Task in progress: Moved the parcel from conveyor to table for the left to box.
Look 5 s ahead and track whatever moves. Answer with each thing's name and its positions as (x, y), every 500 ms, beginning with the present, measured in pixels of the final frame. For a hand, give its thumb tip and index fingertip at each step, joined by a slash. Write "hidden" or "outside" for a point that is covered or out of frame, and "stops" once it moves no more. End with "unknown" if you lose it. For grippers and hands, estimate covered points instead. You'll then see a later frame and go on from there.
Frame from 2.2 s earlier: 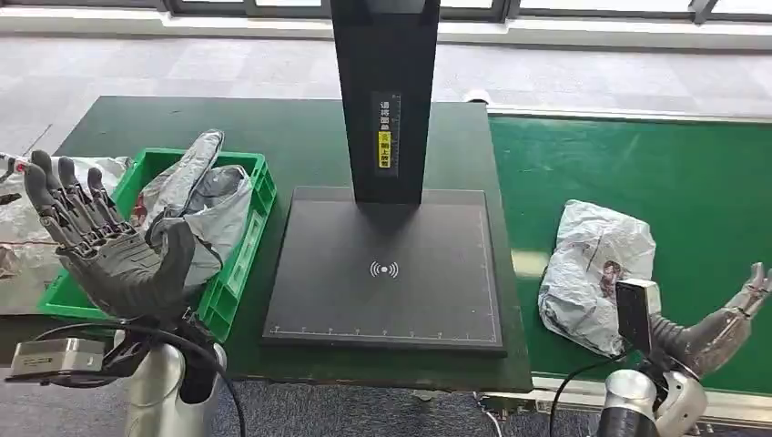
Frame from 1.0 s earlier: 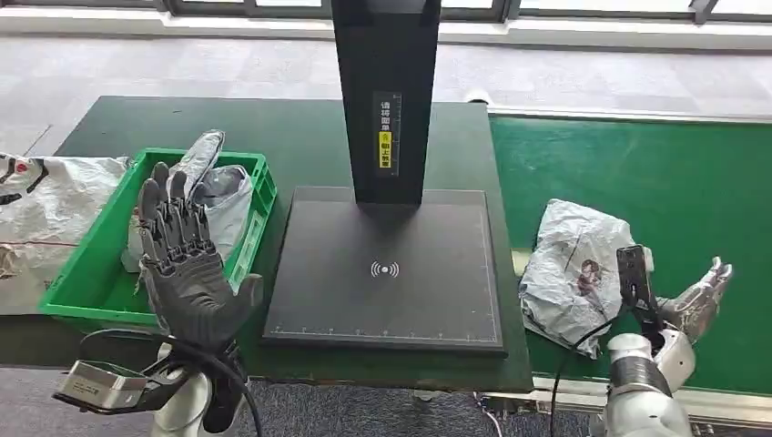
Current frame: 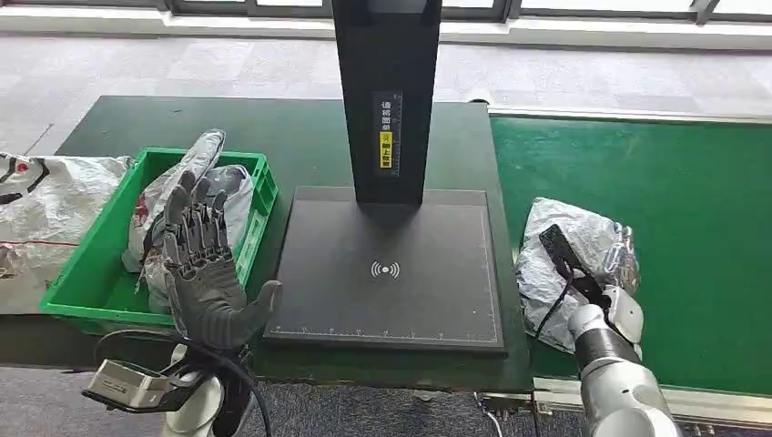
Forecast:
grey plastic mailer parcel: (571, 275) (563, 273) (557, 270) (554, 265) (576, 239) (560, 193) (450, 175) (415, 206) (403, 236) (389, 261) (390, 270)
left robot hand: (275, 285)/(222, 194) (279, 290)/(227, 197) (282, 295)/(229, 203) (282, 297)/(229, 205) (278, 302)/(225, 211) (274, 306)/(221, 220) (279, 305)/(226, 222) (278, 306)/(226, 223) (281, 309)/(228, 226) (292, 310)/(237, 227) (314, 313)/(253, 229)
right robot hand: (579, 262)/(619, 226) (558, 266)/(590, 240) (545, 272)/(563, 262) (548, 273)/(568, 268) (564, 258)/(590, 252) (544, 236)/(578, 220) (445, 238)/(476, 205) (416, 253)/(439, 222) (407, 275)/(424, 233) (427, 278)/(472, 214) (490, 238)/(623, 174)

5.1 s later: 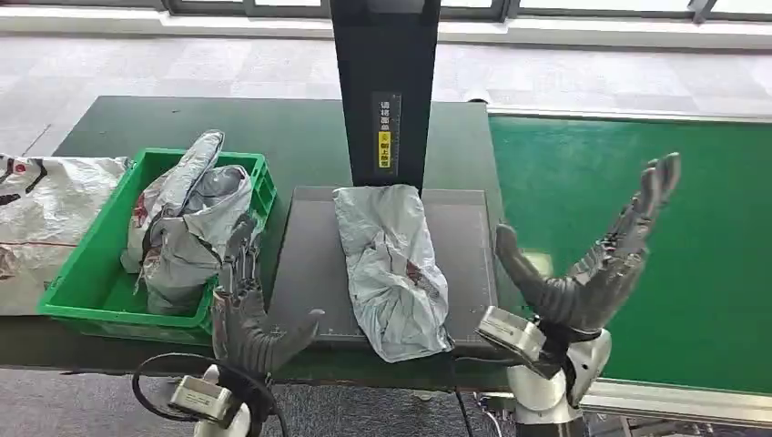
grey plastic mailer parcel: (391, 272) (391, 272) (391, 272) (391, 272) (391, 275) (388, 287) (358, 273) (210, 187) (140, 153) (133, 165) (139, 192)
left robot hand: (318, 314)/(256, 229) (379, 311)/(342, 219) (406, 288)/(388, 212) (417, 286)/(409, 231) (422, 294)/(416, 270) (420, 299)/(416, 277) (392, 287)/(383, 265) (260, 211)/(230, 194) (184, 181)/(143, 167) (168, 180)/(130, 169) (179, 179)/(150, 168)
right robot hand: (503, 231)/(654, 165) (563, 249)/(765, 197) (564, 259)/(770, 202) (557, 260)/(770, 193) (556, 259)/(767, 189) (557, 259)/(767, 188) (554, 260)/(768, 189) (551, 260)/(770, 192) (550, 261)/(770, 194) (548, 261)/(768, 193) (543, 261)/(763, 191)

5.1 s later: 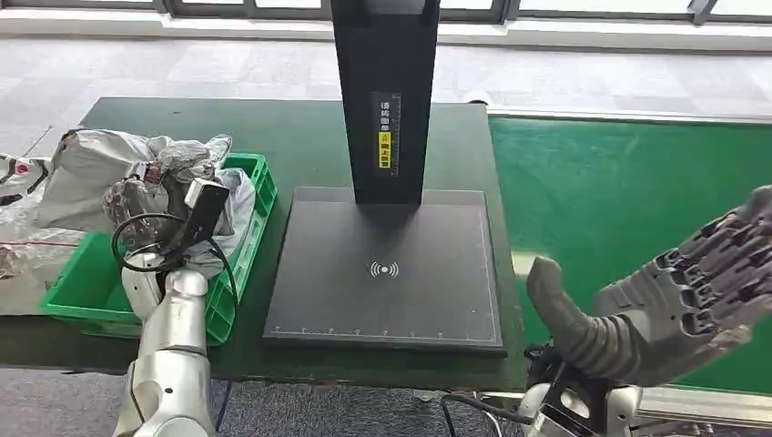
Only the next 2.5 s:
grey plastic mailer parcel: (140, 197) (151, 204) (159, 208) stops
left robot hand: (181, 179)/(154, 168) (195, 184)/(167, 174) (196, 184)/(150, 170) (168, 186)/(109, 167) (126, 190)/(67, 167) (93, 193)/(33, 168)
right robot hand: (542, 261)/(762, 191) (532, 260)/(746, 187) (526, 259)/(734, 185) (531, 255)/(728, 187) (542, 249)/(724, 190) (550, 245)/(720, 192)

